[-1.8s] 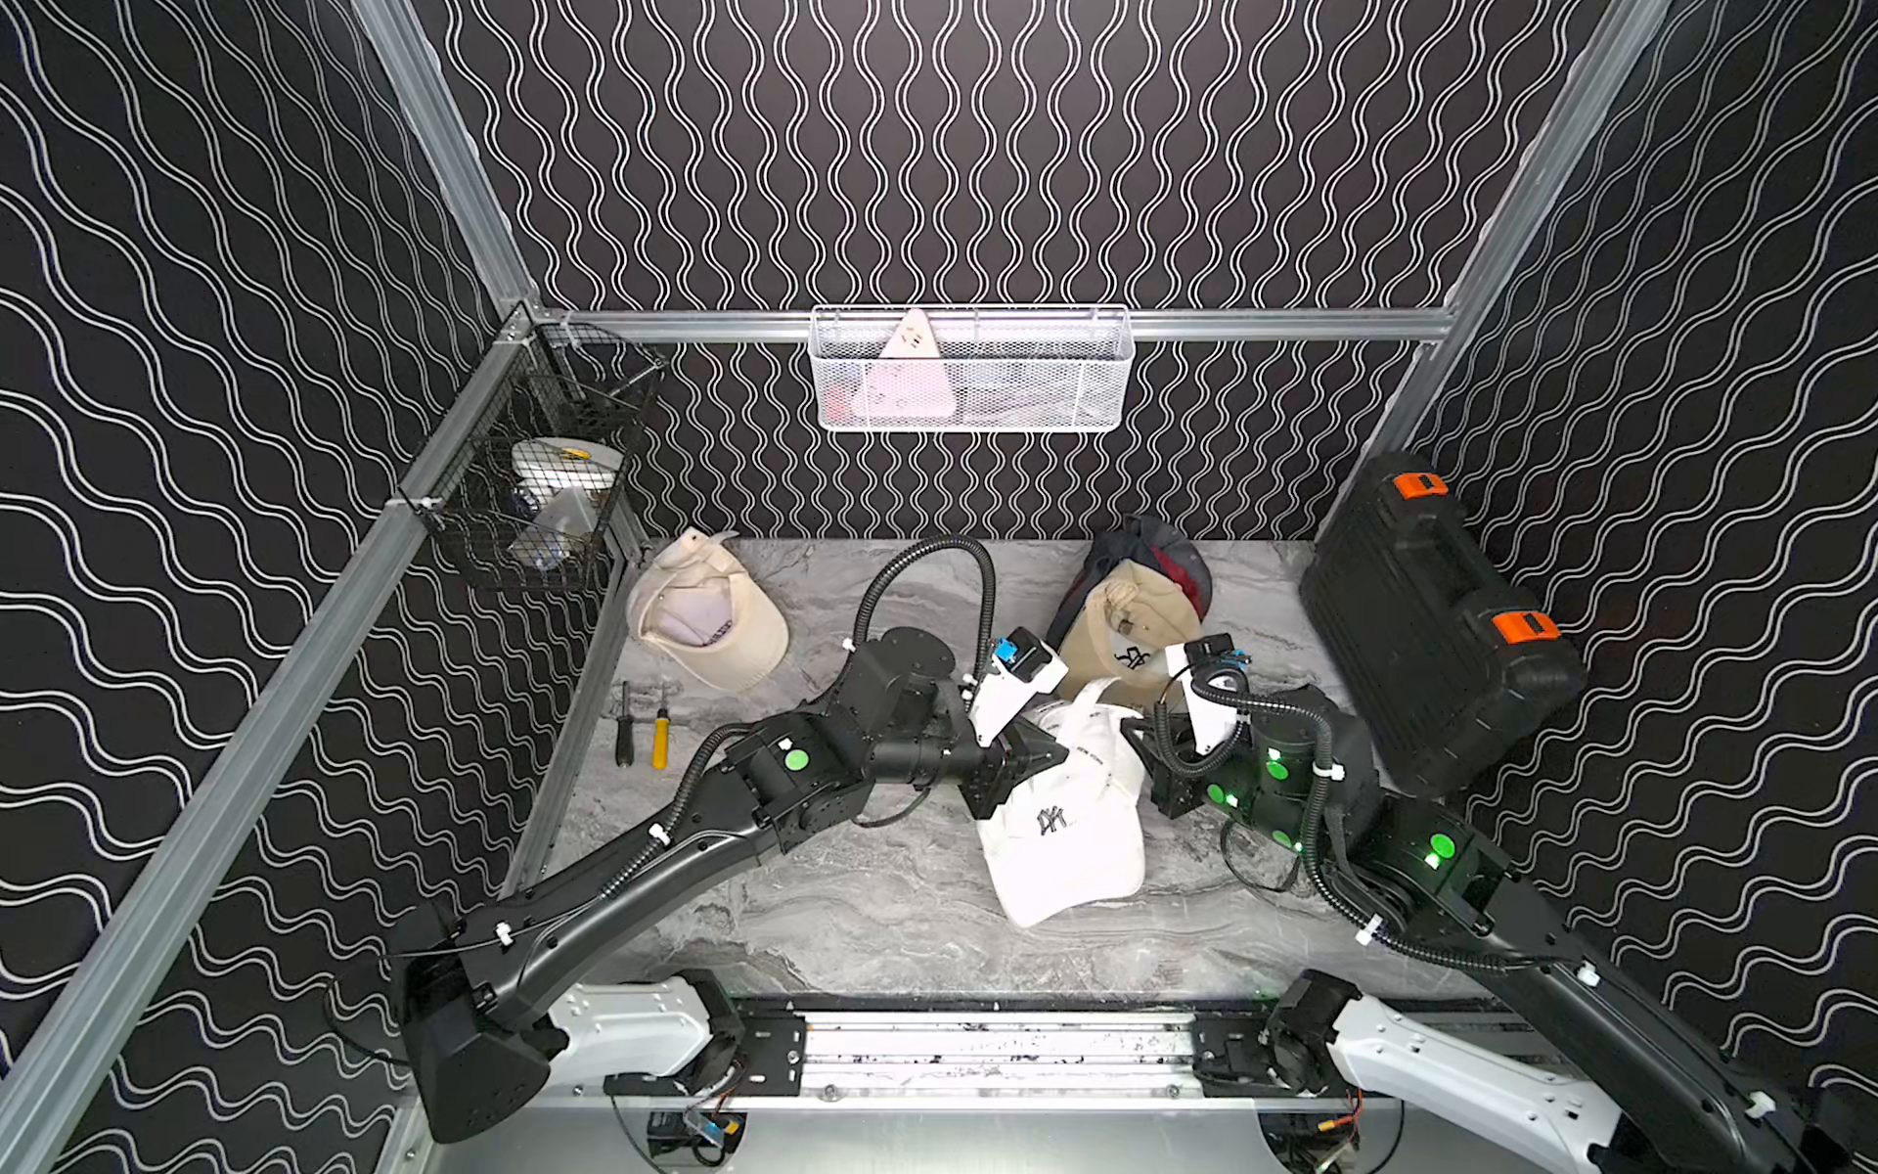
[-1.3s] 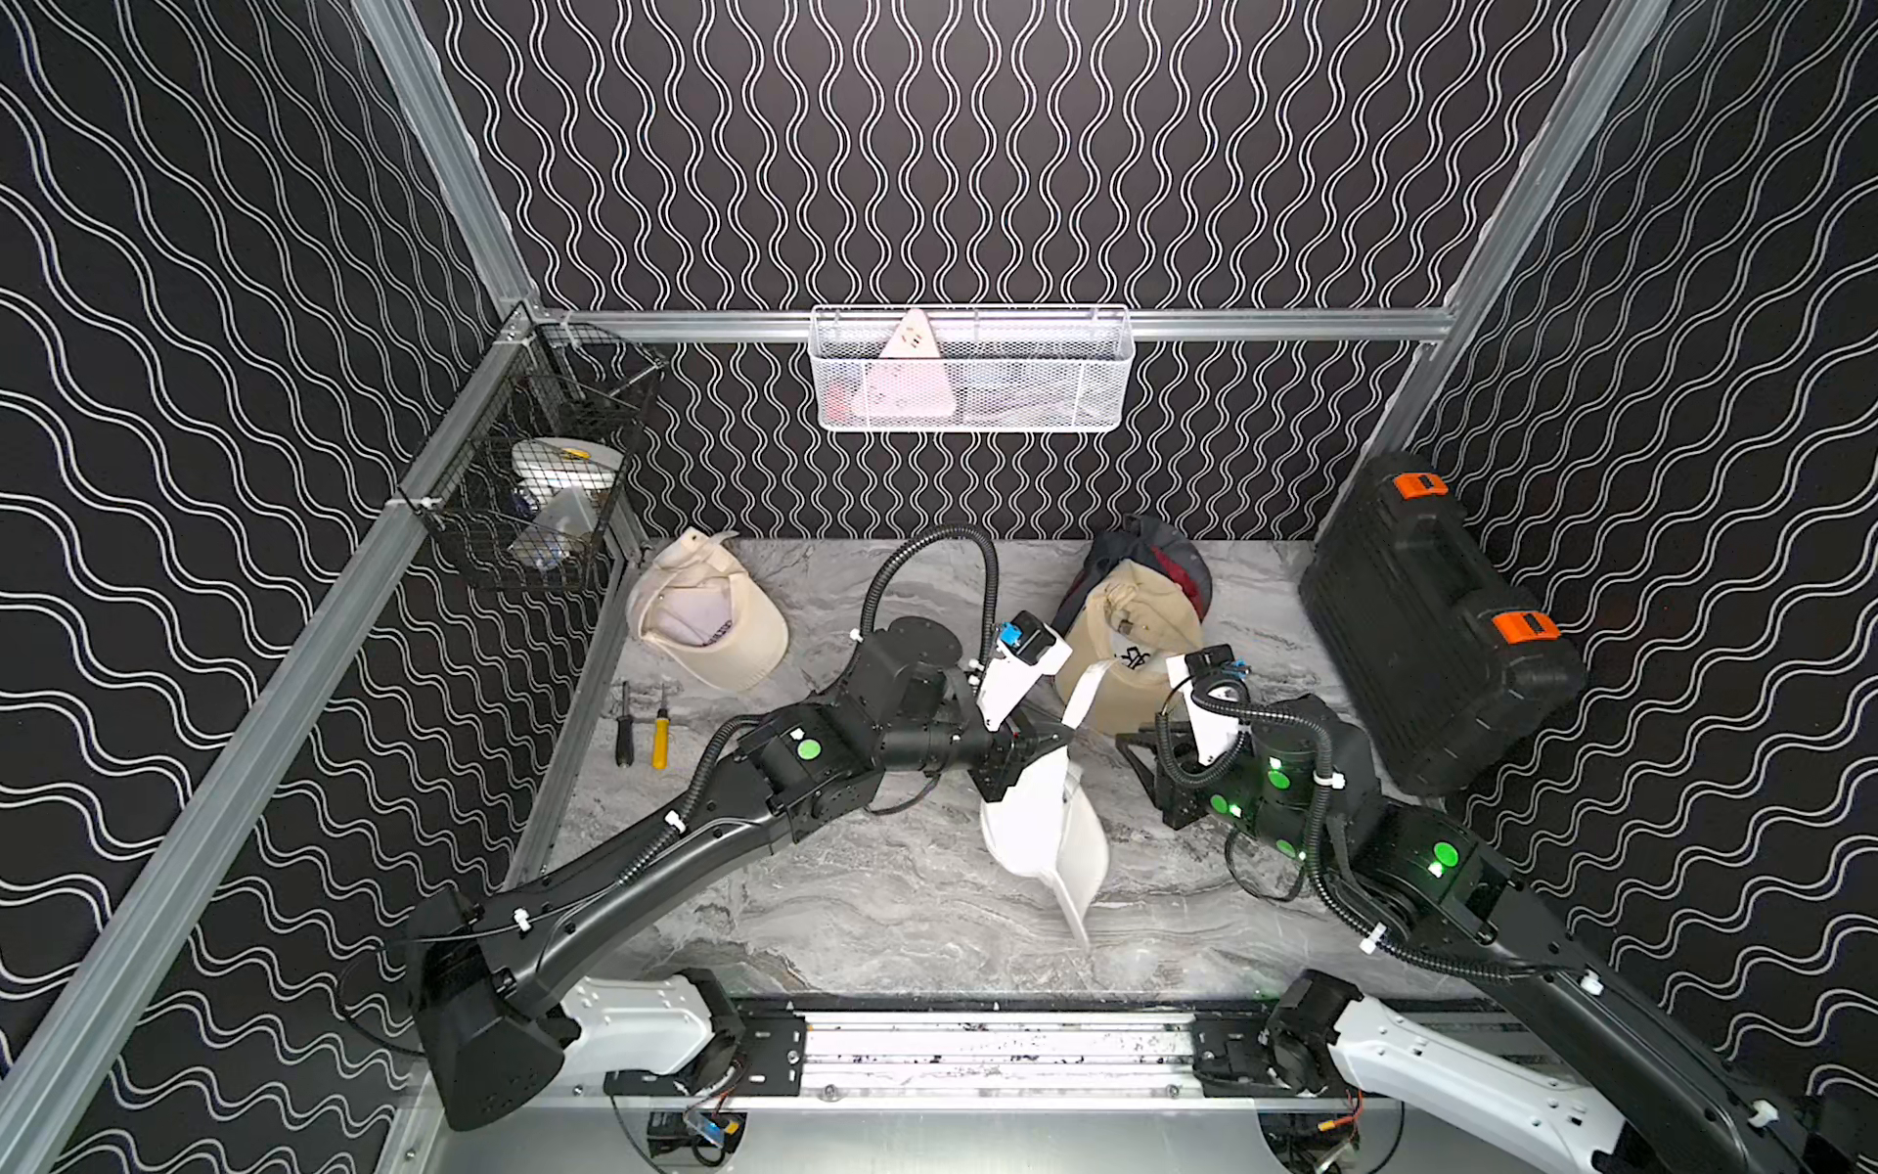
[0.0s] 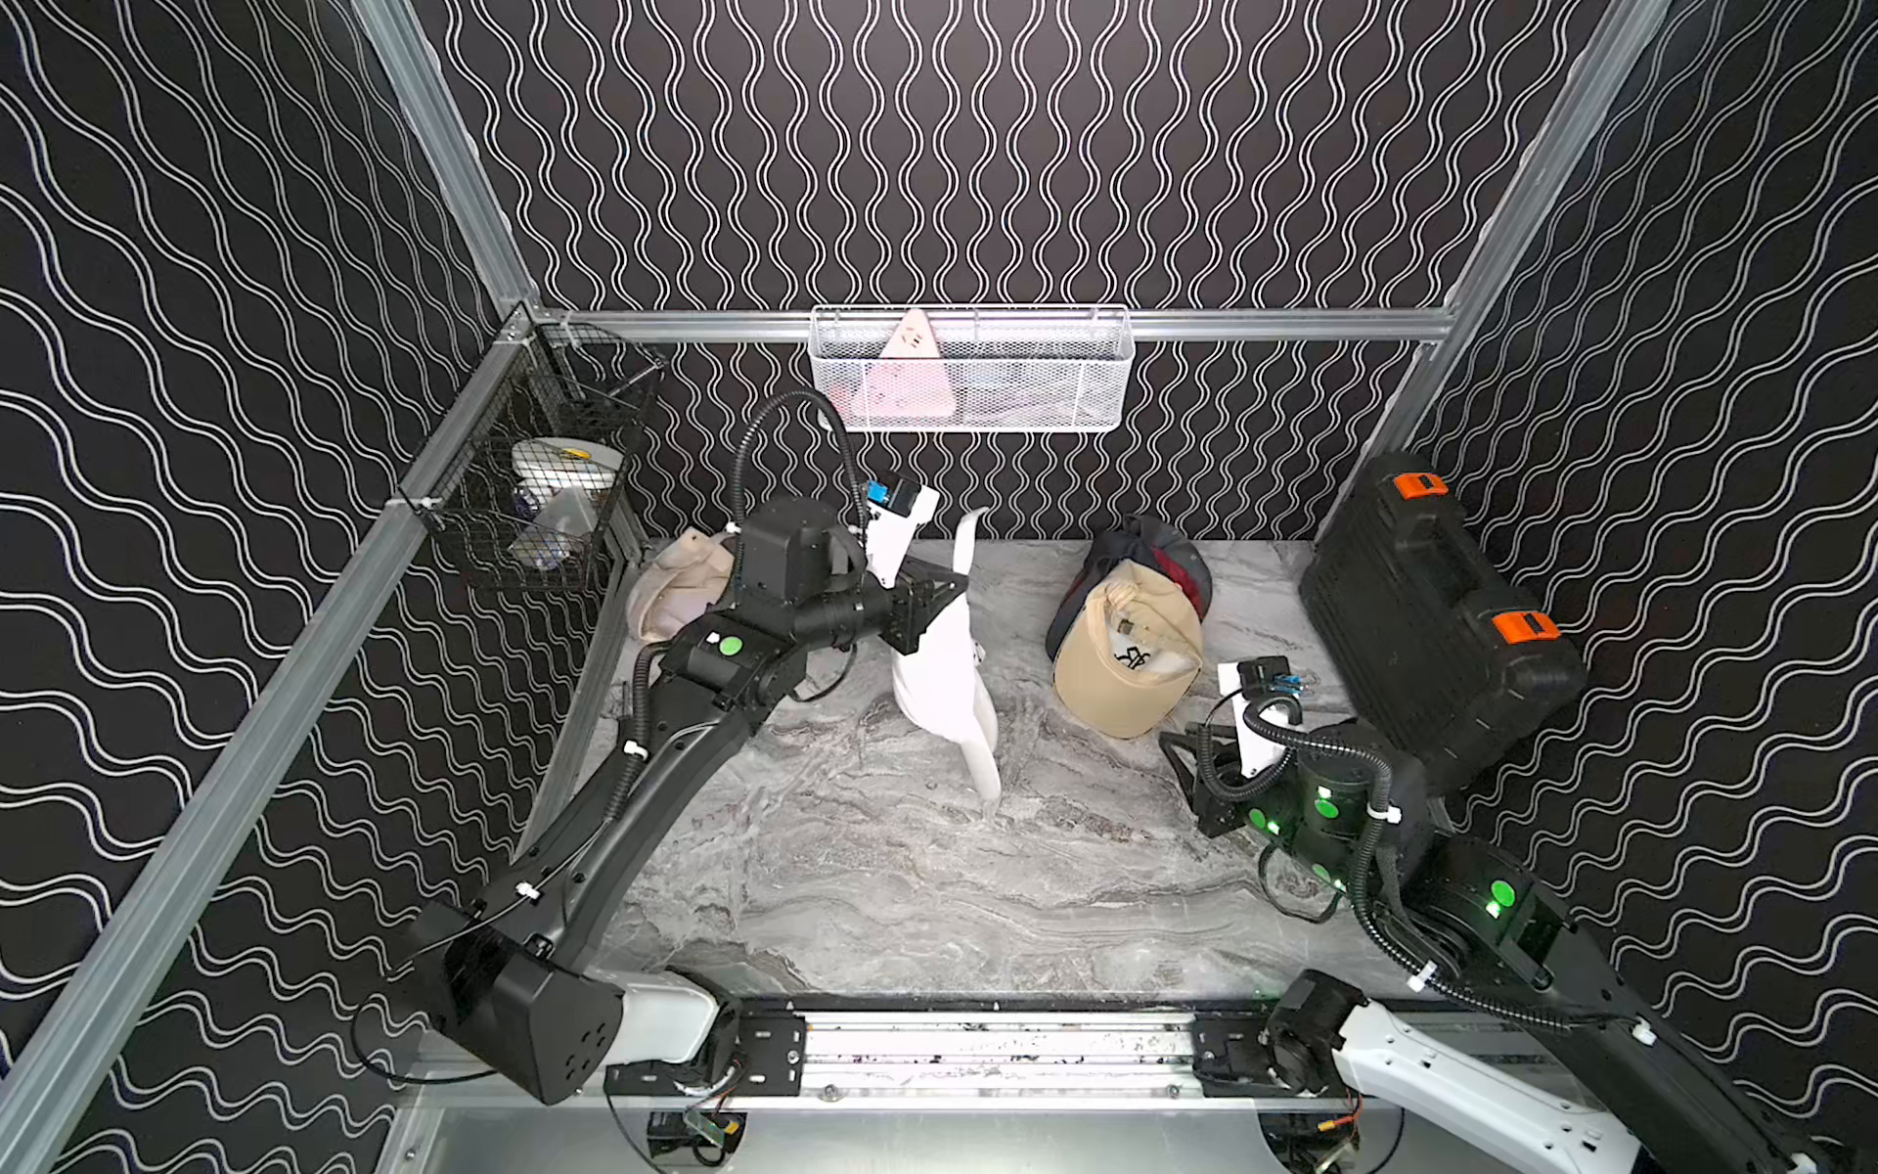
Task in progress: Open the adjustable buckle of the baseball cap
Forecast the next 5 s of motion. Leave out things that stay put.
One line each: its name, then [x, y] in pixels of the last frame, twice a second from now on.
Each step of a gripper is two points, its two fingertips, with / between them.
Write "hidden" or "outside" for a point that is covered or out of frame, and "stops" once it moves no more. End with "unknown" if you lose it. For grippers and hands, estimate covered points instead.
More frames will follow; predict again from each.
white baseball cap: [942, 663] [878, 629] [815, 595] [769, 586] [749, 559] [724, 627] [719, 646] stops
robot's left gripper: [961, 578]/[964, 580] [871, 524]/[874, 525] [789, 484]/[792, 484] [751, 479]/[754, 478] [723, 454]/[724, 452] [655, 466]/[689, 435] [776, 461]/[820, 446] [928, 520]/[969, 525] [1022, 604]/[1059, 616] [1039, 640]/[1075, 651] [1043, 647]/[1078, 656]
robot's right gripper: [1164, 733]/[1188, 725] [1164, 732]/[1188, 724] [1160, 732]/[1184, 723] [1151, 730]/[1175, 722] [1143, 722]/[1167, 714] [1143, 723]/[1167, 715] [1153, 725]/[1178, 716] [1188, 725]/[1218, 720] [1226, 723]/[1257, 724] stops

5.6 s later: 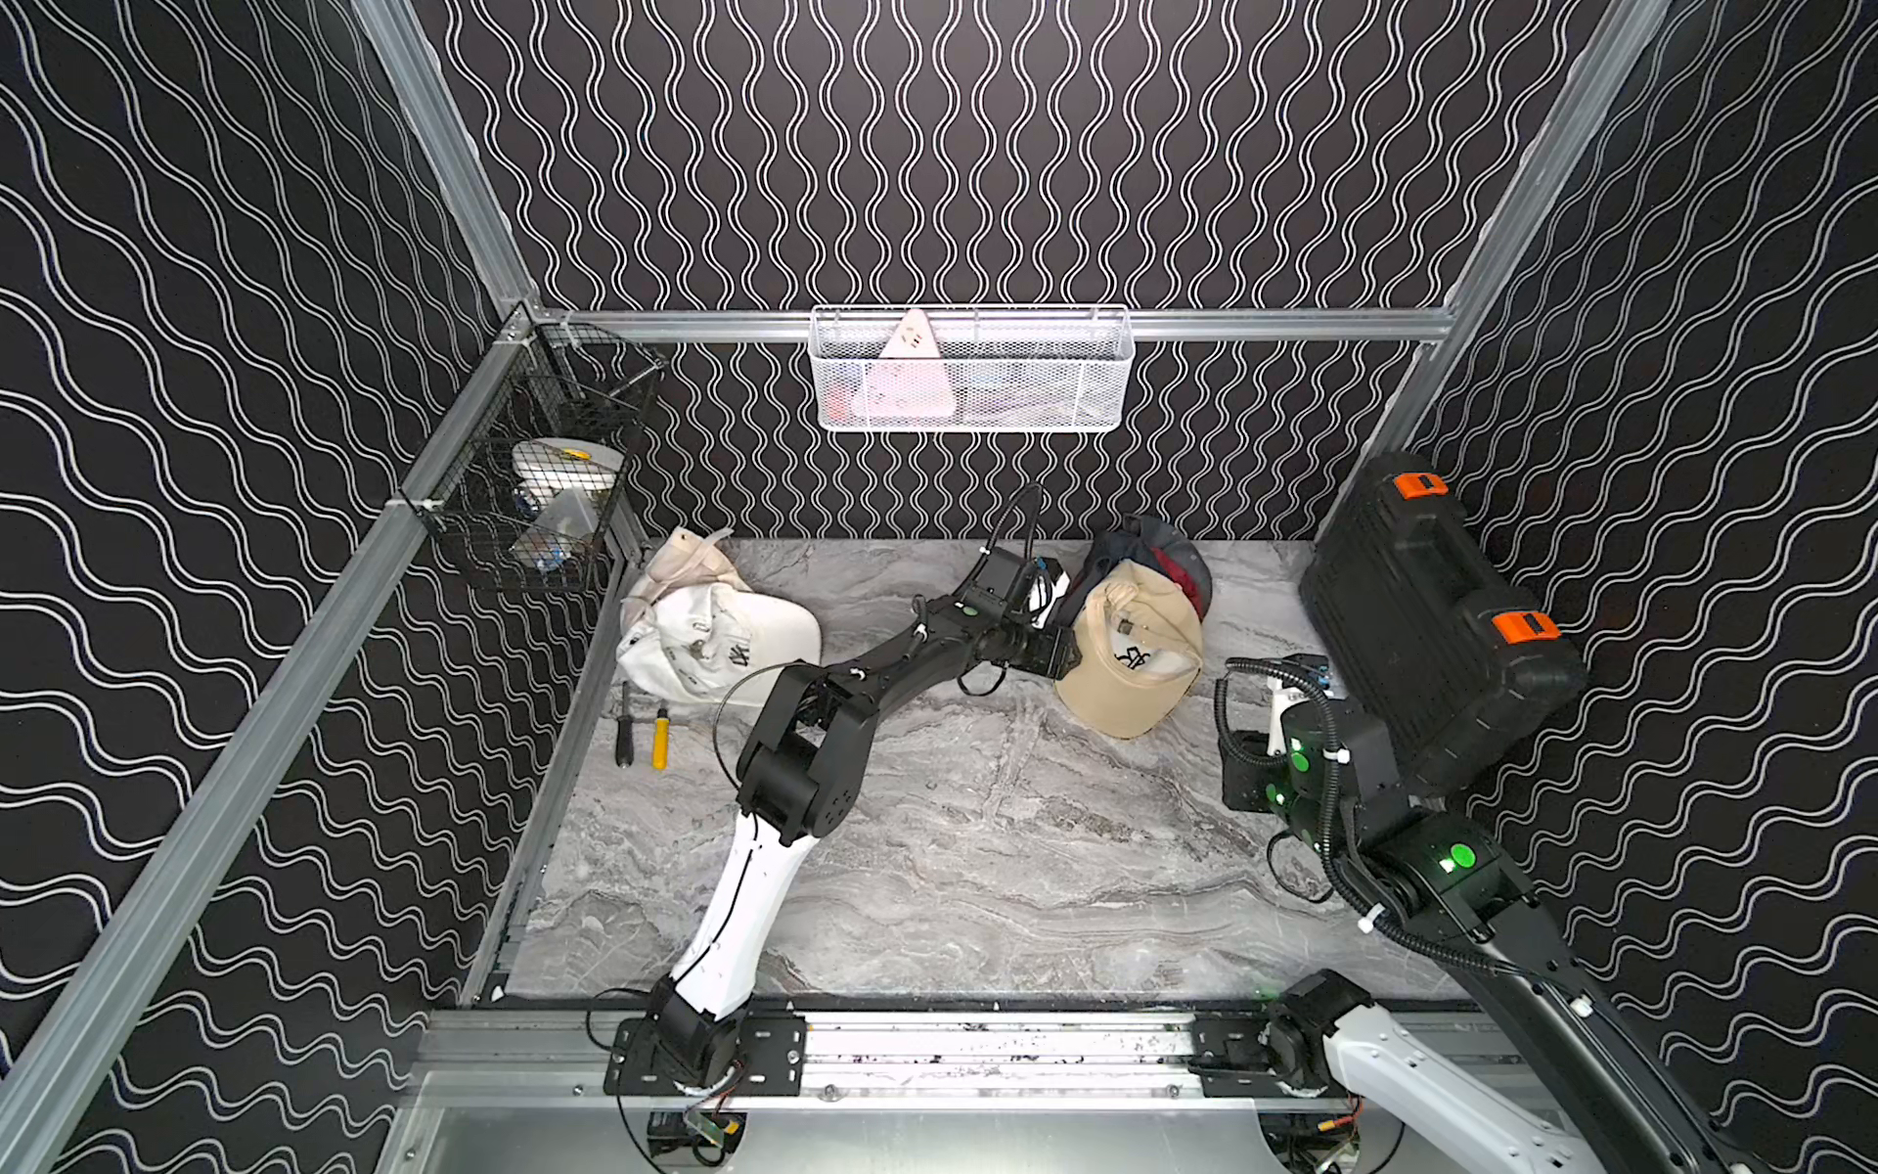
tan baseball cap: [1130, 652] [1132, 649] [1127, 647] [1119, 656] [1110, 674] [1077, 684] [1048, 693] [1045, 707] [1054, 713] [1068, 725] [1078, 744]
robot's left gripper: [1047, 650]/[1080, 658] [1061, 656]/[1071, 659] [1068, 657]/[1070, 657] [1071, 659]/[1073, 659] [1057, 679]/[1060, 680] [1011, 702]/[1014, 704] [975, 719]/[978, 721] [970, 737]/[972, 739] [978, 741]/[980, 743] [987, 753]/[990, 755] [993, 768]/[995, 770]
robot's right gripper: [1224, 733]/[1256, 735] [1223, 730]/[1255, 732] [1225, 731]/[1258, 733] [1225, 730]/[1258, 732] [1226, 729]/[1263, 732] [1206, 727]/[1244, 728] [1145, 738]/[1188, 727] [1125, 714]/[1167, 703] [1126, 710]/[1162, 699] [1122, 697]/[1151, 687] [1121, 690]/[1147, 680]

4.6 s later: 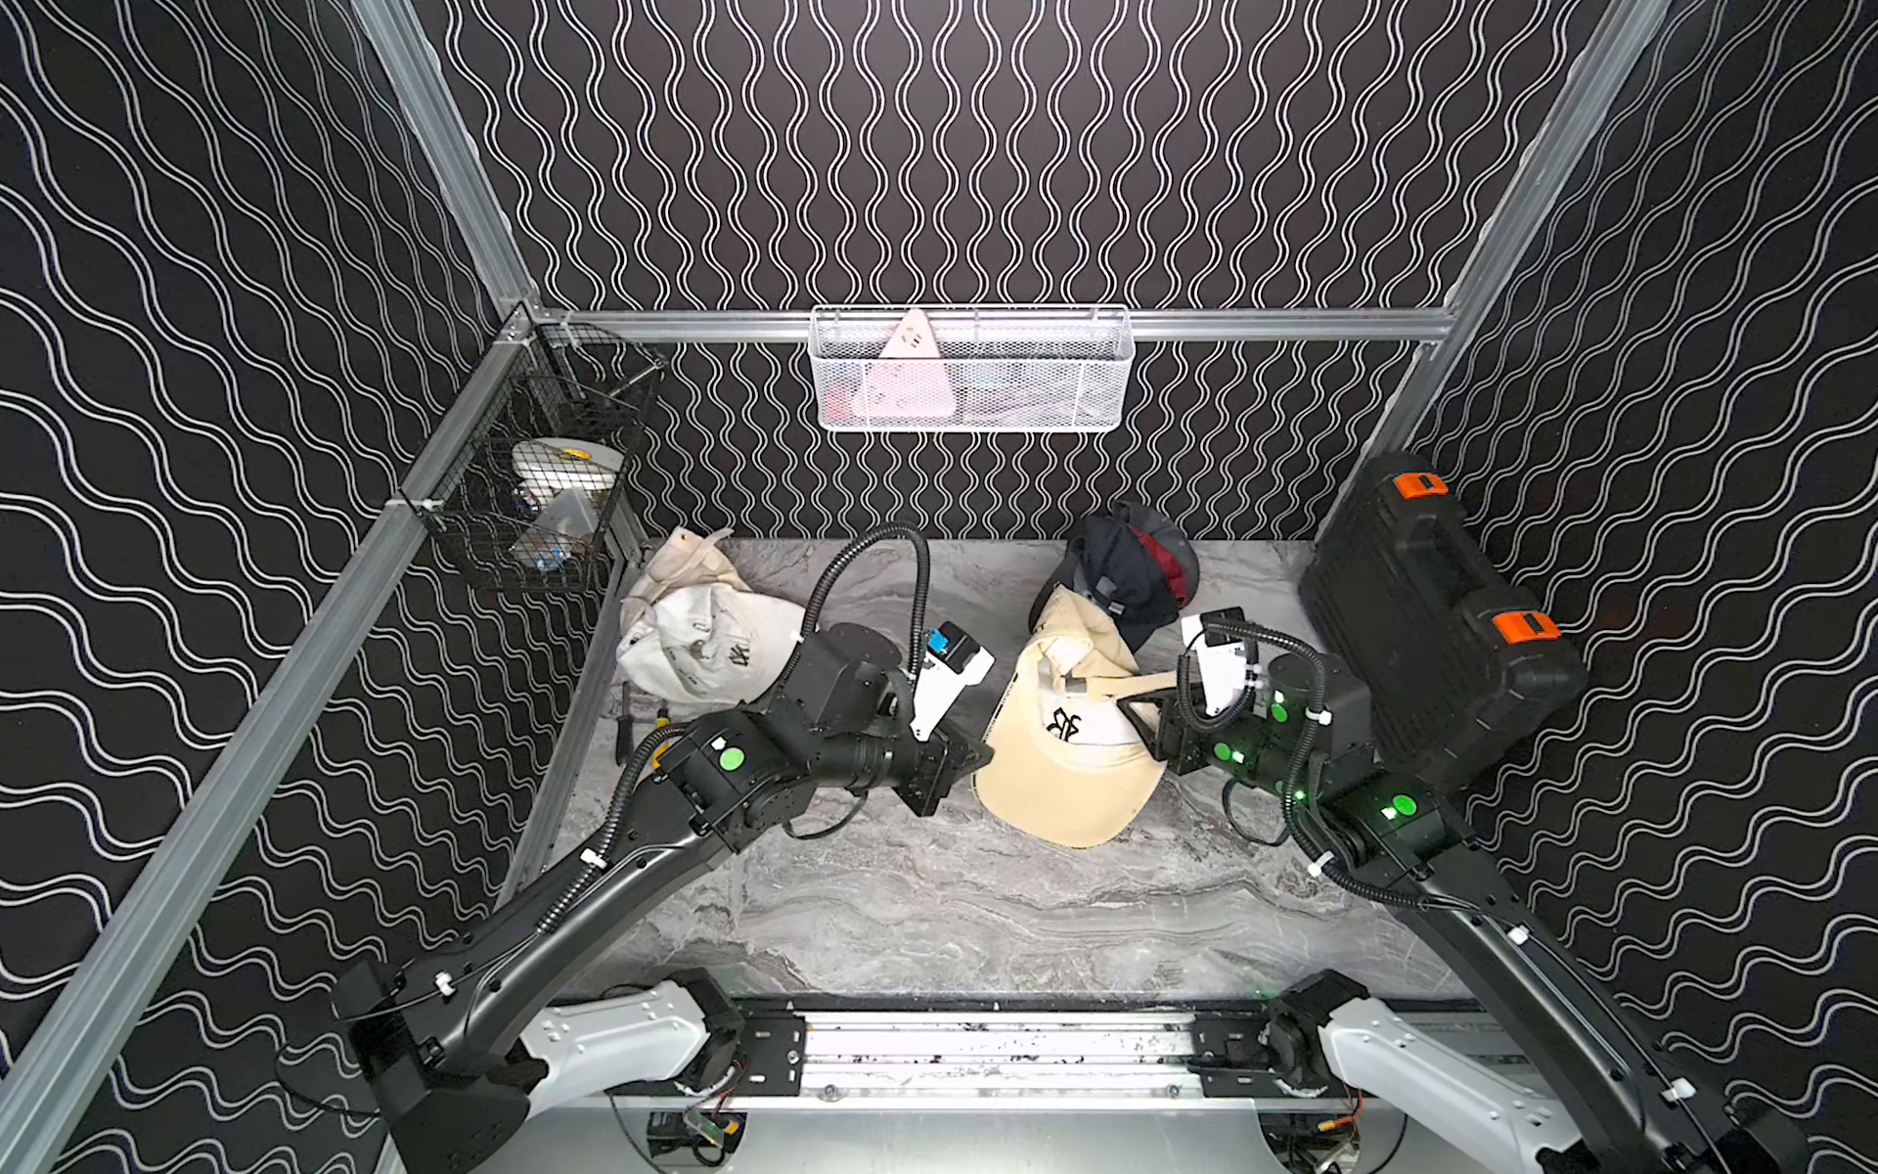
tan baseball cap: [1071, 728] [1080, 748] [1087, 756] [1089, 760] [1085, 757] [1081, 752] [1086, 751] [1100, 759] [1098, 758] [1097, 749] [1095, 739]
robot's right gripper: [1121, 695]/[1148, 686] [1119, 687]/[1145, 678] [1117, 679]/[1140, 670] [1132, 674]/[1151, 667] [1144, 675]/[1162, 668] [1155, 693]/[1174, 686] [1175, 686]/[1184, 683] [1207, 668]/[1215, 665] [1206, 662]/[1224, 657] [1211, 682]/[1235, 676] [1206, 694]/[1235, 686]

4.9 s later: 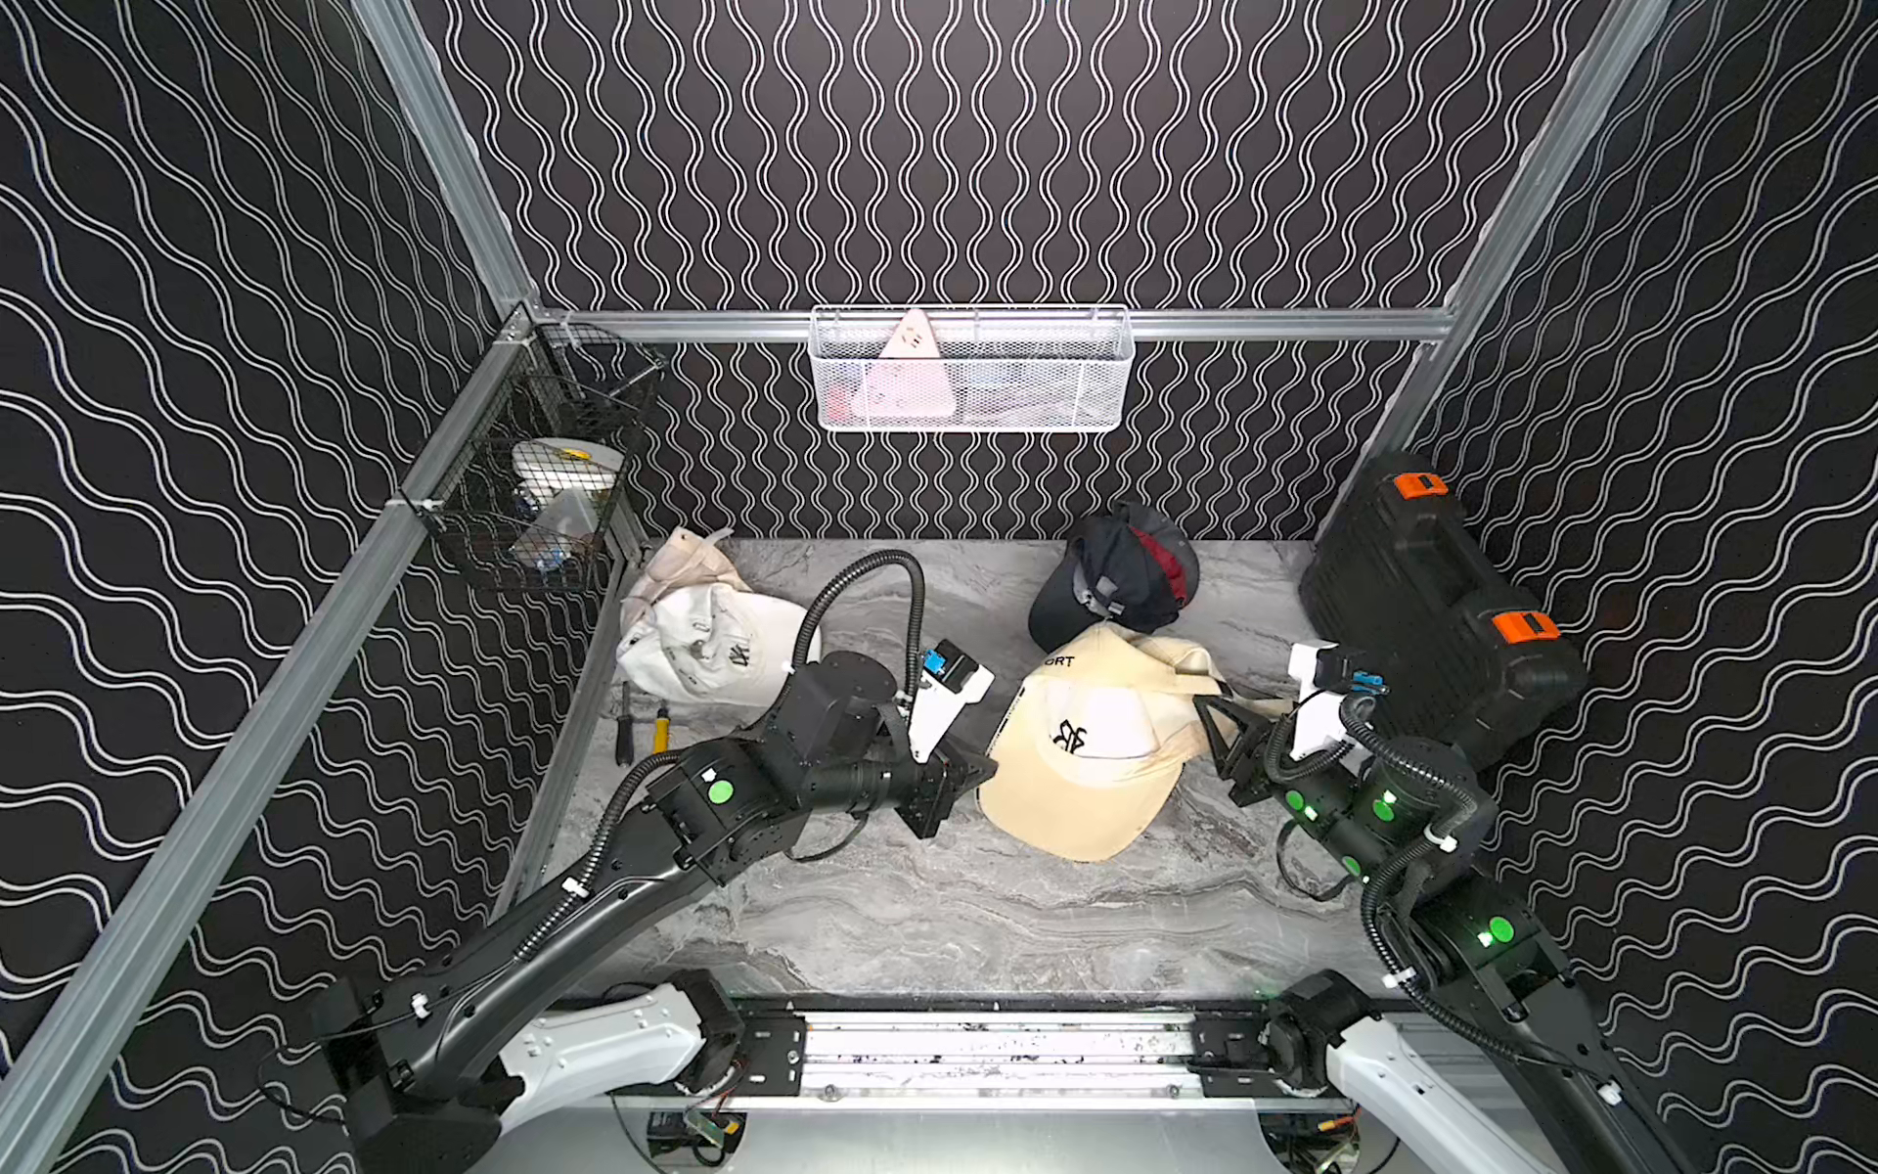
tan baseball cap: [1094, 740] [1098, 737] [1124, 743] [1134, 749] [1143, 756] [1153, 763] [1098, 819] [1099, 823] [1120, 809] stops
robot's left gripper: [993, 767]/[995, 769] [993, 761]/[996, 764] [1003, 772]/[1005, 775] [992, 775]/[1022, 813] [1006, 730]/[1037, 772] [1064, 661]/[1098, 700] [1132, 663]/[1158, 697] [1163, 709]/[1177, 731] [1169, 709]/[1188, 740] [1163, 707]/[1182, 734] [1169, 720]/[1170, 721]
robot's right gripper: [1203, 693]/[1231, 685] [1211, 692]/[1243, 686] [1257, 676]/[1261, 675] [1278, 662]/[1281, 661] [1230, 674]/[1233, 673] [1174, 707]/[1176, 705] [1157, 722]/[1158, 720] stops

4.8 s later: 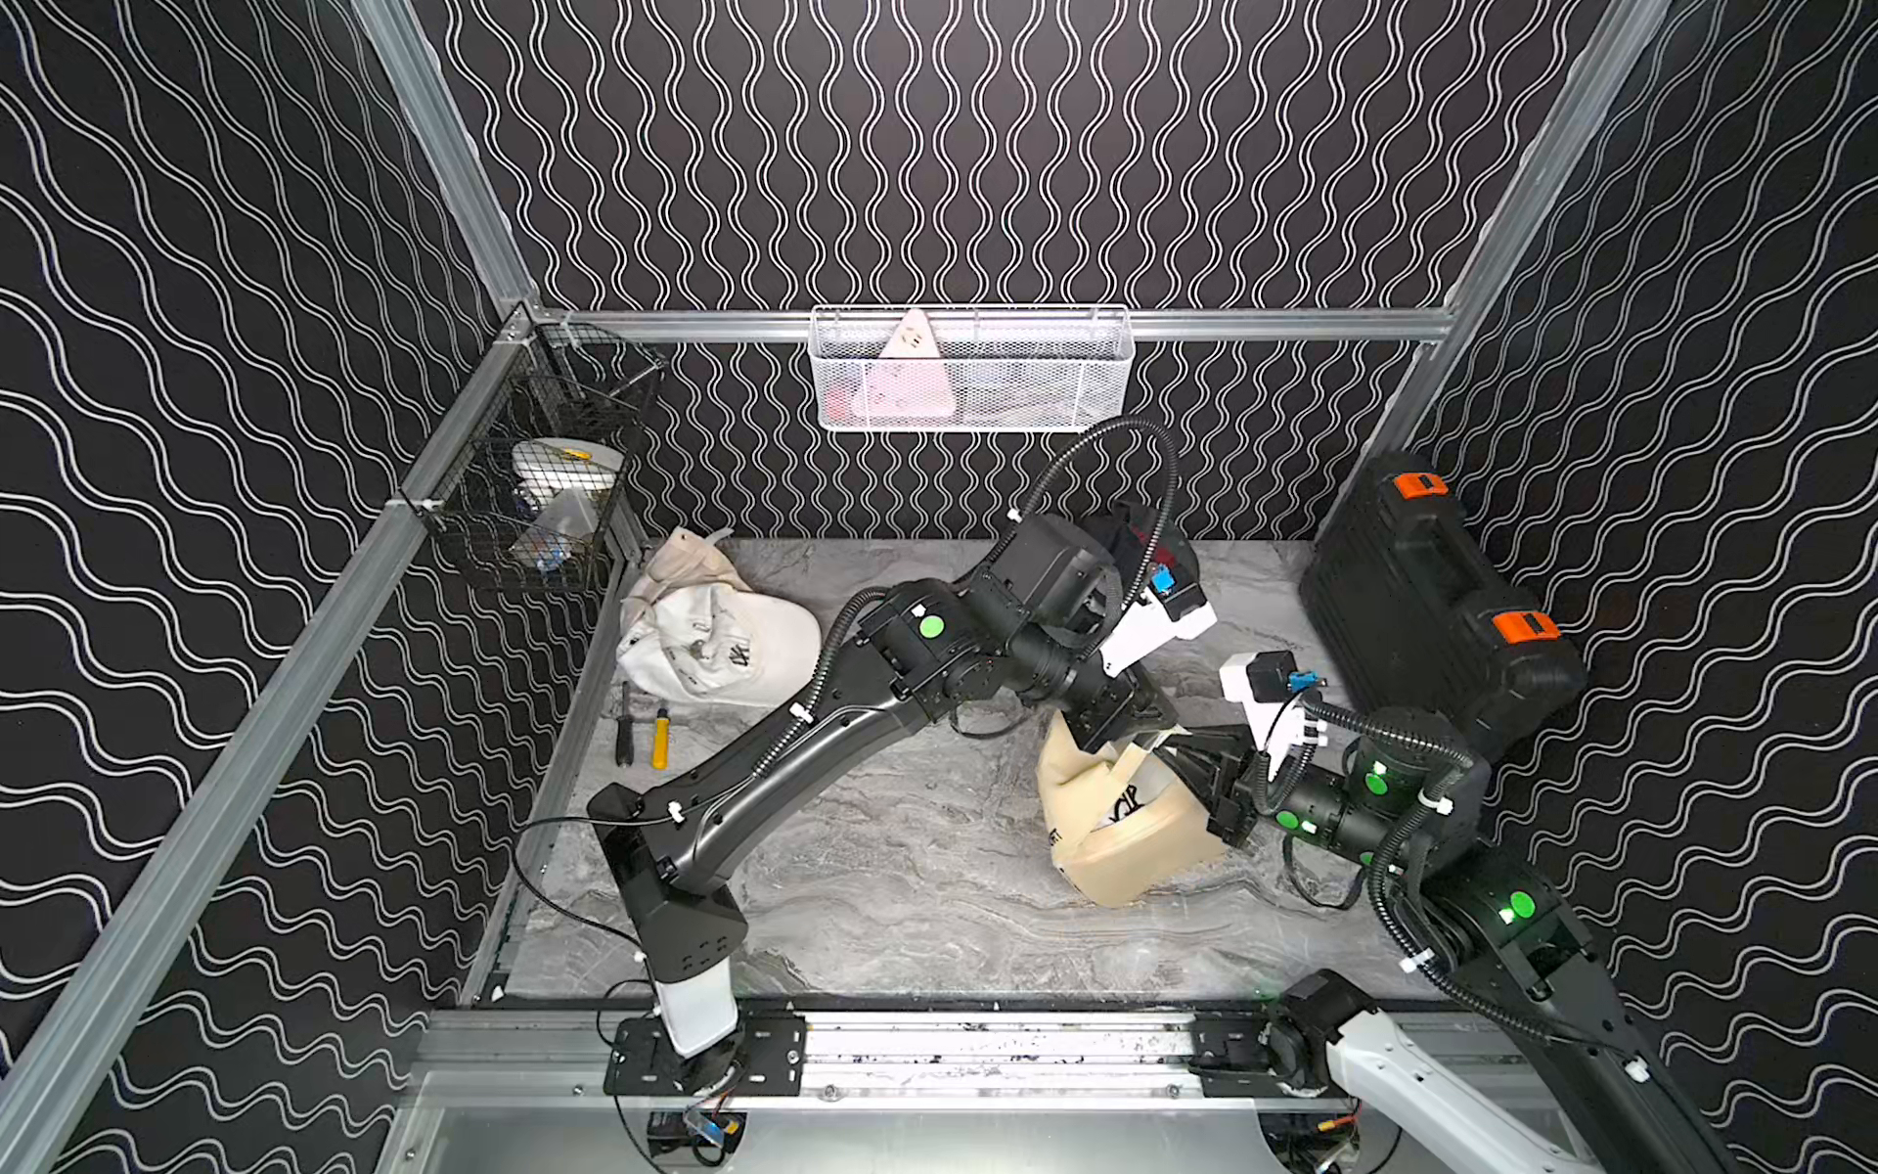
tan baseball cap: [1130, 807] [1115, 806] [1100, 805] [1092, 807] [1107, 815] [1111, 819] [1115, 815] [1120, 800] [1124, 782] stops
robot's left gripper: [1170, 716]/[1175, 723] [1165, 716]/[1167, 720] [1151, 716]/[1153, 719] [1152, 711]/[1154, 714] [1163, 715]/[1165, 718] [1168, 715]/[1169, 718] [1153, 703]/[1154, 706] [1127, 714]/[1131, 721] [1086, 706]/[1103, 733] [1093, 675]/[1125, 721] [1105, 682]/[1134, 723]
robot's right gripper: [1154, 735]/[1155, 733] [1152, 733]/[1154, 731] [1149, 732]/[1158, 721] [1148, 739]/[1164, 720] [1150, 737]/[1172, 711] [1152, 728]/[1153, 726] [1154, 723]/[1155, 722] [1160, 705]/[1161, 704] [1175, 687]/[1176, 686] [1168, 689]/[1169, 688] [1161, 693]/[1162, 692]

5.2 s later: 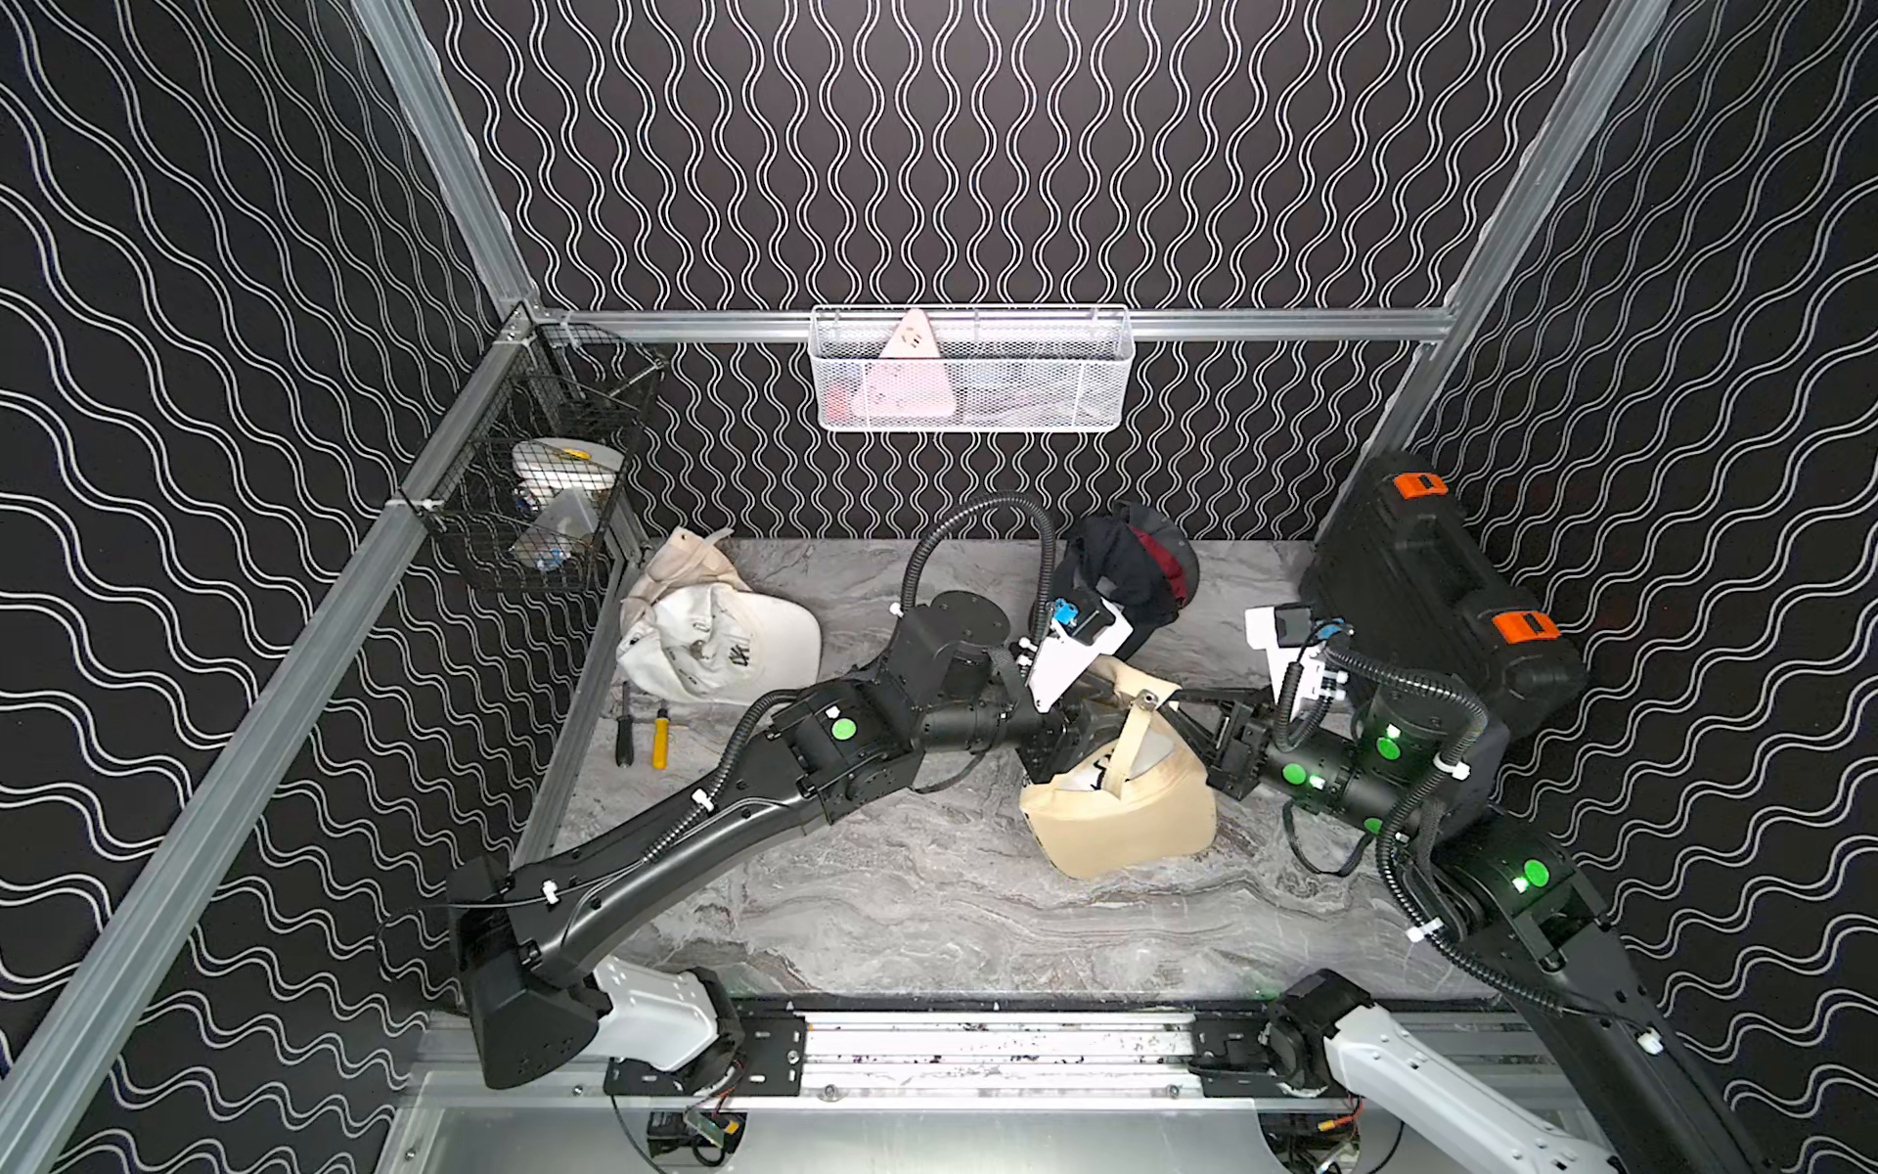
tan baseball cap: [1121, 778] [1121, 781] [1133, 784] [1124, 801] [1106, 790] [1119, 798] [1127, 813] [1122, 820] [1119, 815] [1122, 804] [1133, 790]
robot's left gripper: [1115, 693]/[1136, 724] [1127, 707]/[1142, 732] [1139, 724]/[1141, 728] [1141, 724]/[1143, 727] [1149, 723]/[1151, 726] [1163, 731]/[1164, 734] [1161, 743]/[1162, 746] [1160, 748]/[1162, 751] [1159, 762]/[1160, 765] [1148, 774]/[1150, 776] [1135, 786]/[1137, 789]
robot's right gripper: [1159, 693]/[1160, 692] [1156, 689]/[1157, 688] [1158, 690]/[1159, 690] [1163, 703]/[1168, 700] [1165, 724]/[1186, 706] [1168, 732]/[1190, 709] [1168, 732]/[1188, 709] [1167, 734]/[1173, 726] [1165, 731]/[1167, 727] [1172, 713]/[1173, 712] [1190, 688]/[1191, 687]

